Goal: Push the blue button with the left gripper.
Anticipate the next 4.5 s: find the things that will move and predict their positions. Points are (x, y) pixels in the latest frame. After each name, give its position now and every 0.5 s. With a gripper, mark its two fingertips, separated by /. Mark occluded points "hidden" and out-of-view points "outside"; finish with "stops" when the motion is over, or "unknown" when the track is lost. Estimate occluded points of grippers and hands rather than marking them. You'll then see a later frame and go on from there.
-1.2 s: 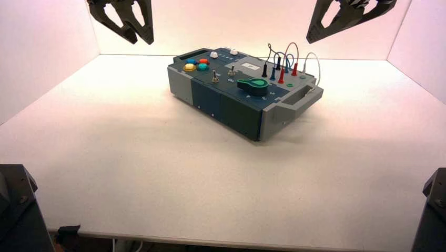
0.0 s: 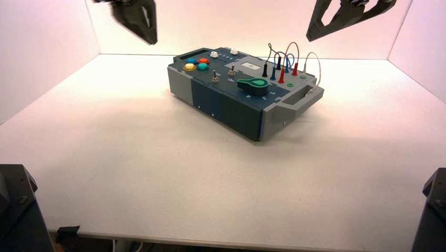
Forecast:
robot's left gripper: (148, 38)/(153, 39) (179, 37)/(179, 37) (187, 45)/(187, 45) (189, 53)/(189, 53) (192, 59)/(192, 59) (192, 59)/(193, 59) (186, 17)/(186, 17) (132, 3)/(170, 6) (116, 19)/(155, 26) (117, 34)/(155, 40)
robot's right gripper: (306, 35)/(351, 21) (309, 29)/(356, 16) (313, 28)/(359, 16) (313, 29)/(359, 16) (313, 29)/(360, 16) (313, 29)/(359, 16) (314, 24)/(361, 12) stops

